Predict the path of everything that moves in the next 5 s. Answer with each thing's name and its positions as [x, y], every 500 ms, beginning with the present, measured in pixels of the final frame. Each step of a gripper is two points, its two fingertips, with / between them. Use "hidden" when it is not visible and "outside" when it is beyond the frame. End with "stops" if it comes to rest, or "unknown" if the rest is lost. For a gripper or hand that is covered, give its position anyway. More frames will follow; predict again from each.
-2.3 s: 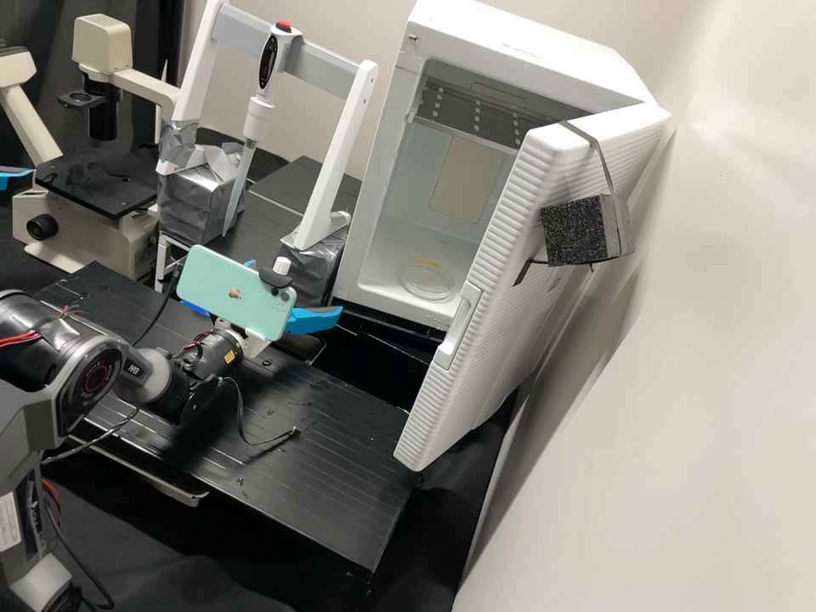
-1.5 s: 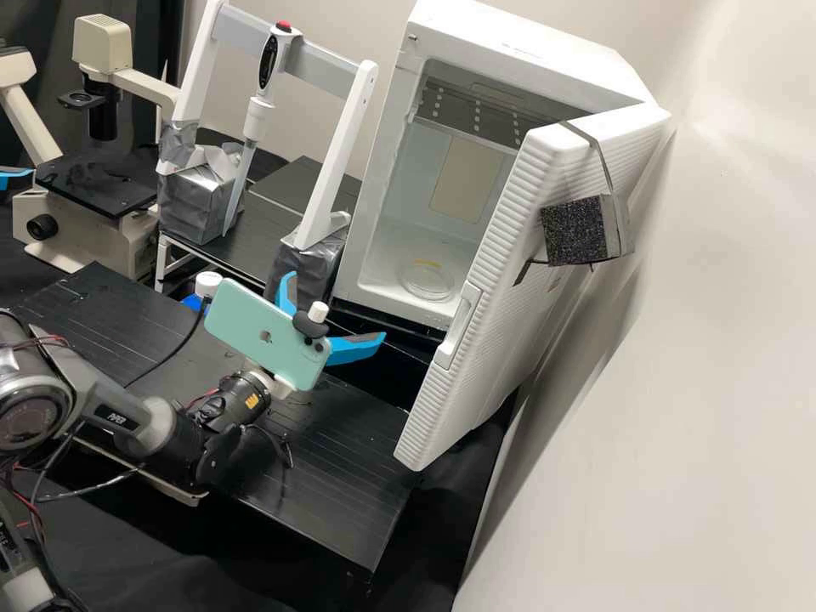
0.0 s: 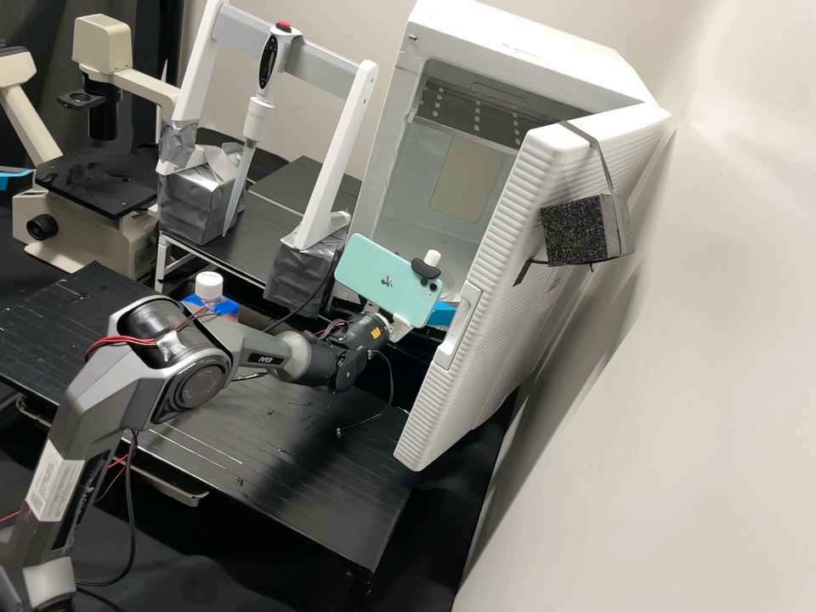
clear petri dish: [427, 278] [427, 278] [427, 278] [427, 278] [427, 278] [427, 278] [420, 284] [405, 296] [390, 307] [275, 276] [161, 245]
robot's right gripper: [476, 307]/[402, 257] [470, 303]/[396, 258] [467, 300]/[400, 262] [458, 296]/[416, 273] [457, 297]/[415, 274] [456, 297]/[414, 274] [469, 295]/[426, 270] [461, 285]/[416, 259] [422, 321]/[375, 289] [272, 284]/[214, 265] [191, 248]/[125, 241]

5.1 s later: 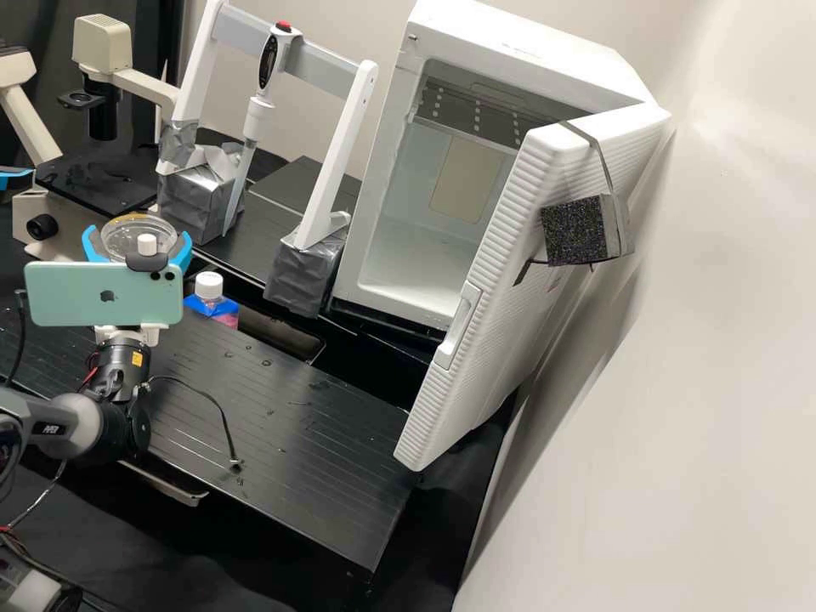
clear petri dish: [138, 238] [88, 197] [64, 175] hidden hidden hidden hidden hidden hidden hidden hidden
robot's right gripper: [181, 240]/[114, 233] [128, 186]/[60, 185] [111, 161]/[48, 159] [117, 168]/[59, 165] [125, 168]/[69, 161] [120, 157]/[65, 150] [124, 163]/[70, 157] [127, 159]/[74, 154] [127, 161]/[74, 157] [131, 158]/[79, 155] [151, 161]/[58, 158]

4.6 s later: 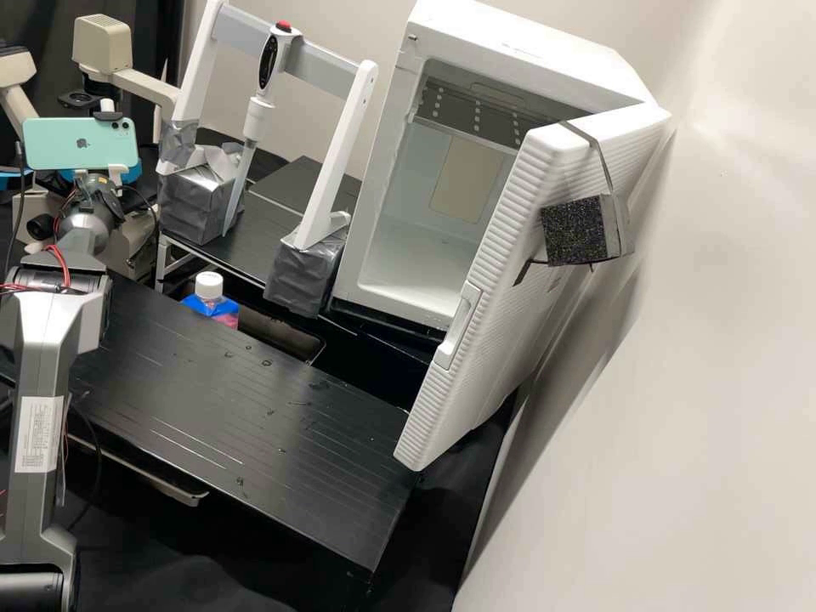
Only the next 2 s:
robot's right gripper: [131, 158]/[80, 156] [151, 161]/[58, 158] [150, 167]/[55, 164] [117, 137]/[10, 132] [148, 143]/[30, 137]

